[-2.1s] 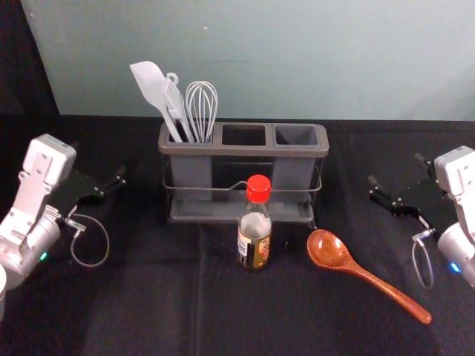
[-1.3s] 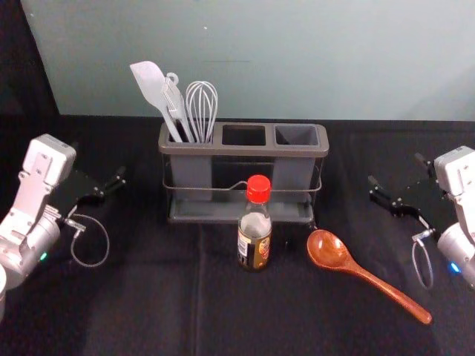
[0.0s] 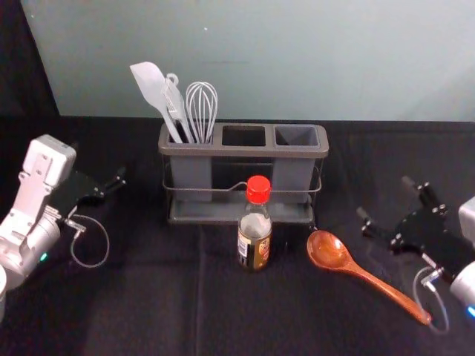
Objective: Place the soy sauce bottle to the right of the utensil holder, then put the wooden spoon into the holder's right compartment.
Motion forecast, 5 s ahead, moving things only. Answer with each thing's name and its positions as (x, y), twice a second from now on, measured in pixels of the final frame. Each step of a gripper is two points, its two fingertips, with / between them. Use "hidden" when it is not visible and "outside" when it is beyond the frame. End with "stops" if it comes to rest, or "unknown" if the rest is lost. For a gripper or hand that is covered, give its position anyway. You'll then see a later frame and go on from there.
soy sauce bottle with red cap: (255, 225) (255, 225) (255, 225) (255, 225) (255, 225) (255, 225) (258, 223) (269, 212) (316, 202) (362, 191) (366, 177)
robot's right gripper: (361, 212)/(403, 182) (307, 232)/(345, 196) (255, 221)/(290, 184) (232, 206)/(266, 170) (230, 205)/(266, 170) (231, 202)/(265, 170) (237, 193)/(256, 176) (251, 178)/(265, 165) (309, 169)/(324, 157) (362, 155)/(379, 145) (360, 141)/(376, 132)

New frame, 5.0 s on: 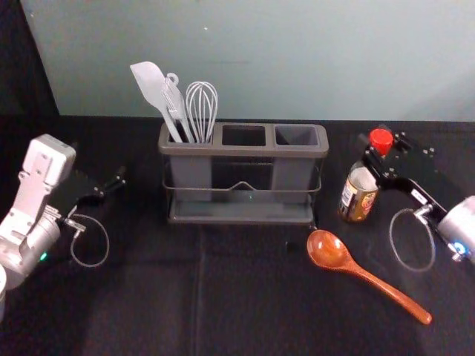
soy sauce bottle with red cap: (366, 177) (356, 173) (346, 169) (341, 169) stops
robot's right gripper: (360, 141)/(376, 132) (344, 136)/(359, 128) (339, 132)/(354, 125) (336, 130)/(351, 123) (333, 129)/(358, 118) (332, 127)/(375, 105) (318, 194)/(357, 165) (311, 214)/(348, 185) (312, 213)/(349, 184) (308, 247)/(341, 216) (317, 263)/(349, 231)

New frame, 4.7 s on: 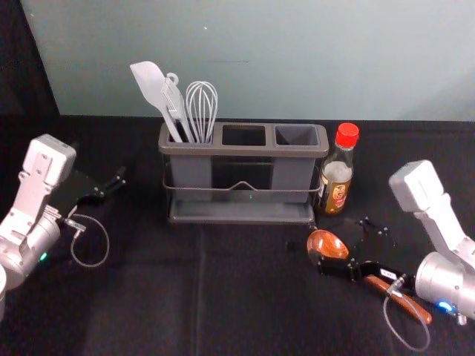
wooden spoon: (361, 272) (361, 272) (361, 272) (361, 272) (361, 272) (361, 272) (361, 272) (362, 270) (367, 264) (371, 244) (373, 220)
robot's right gripper: (313, 257)/(345, 226) (314, 261)/(346, 229) (309, 261)/(340, 230) (309, 263)/(339, 233) (309, 265)/(339, 235) (308, 265)/(337, 235) (306, 267)/(335, 237) (309, 265)/(333, 239) (314, 255)/(339, 229) (318, 235)/(346, 208) (331, 184)/(367, 157)

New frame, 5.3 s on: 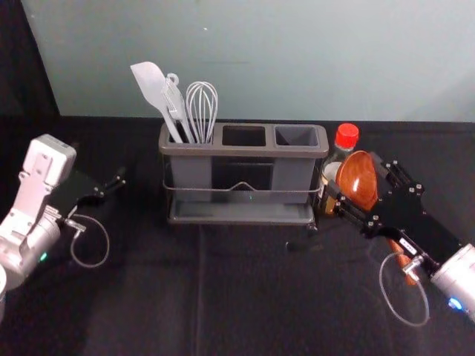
wooden spoon: (376, 210) (375, 209) (366, 184) (338, 132) (315, 79) (304, 57) (294, 52) (292, 63) (294, 85) (296, 106) (292, 116)
robot's right gripper: (330, 187)/(366, 160) (330, 186)/(366, 159) (326, 171)/(363, 144) (293, 107)/(331, 80) (273, 45)/(311, 21) (268, 3)/outside (260, 6)/outside (257, 31)/(292, 18) (261, 59)/(294, 46) (265, 69)/(299, 57) (263, 74)/(299, 60)

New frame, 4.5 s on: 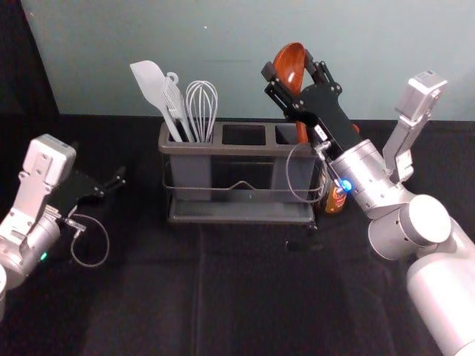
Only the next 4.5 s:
wooden spoon: (296, 106) (292, 116) (289, 127) (286, 135) stops
robot's right gripper: (265, 69)/(299, 57) (263, 74)/(299, 60) (262, 74)/(301, 58) (282, 46)/(324, 31) (404, 21)/(454, 15) (410, 91)/(464, 80) (391, 136)/(440, 120) (379, 146)/(423, 120) (374, 157)/(417, 132) (373, 158)/(416, 133)

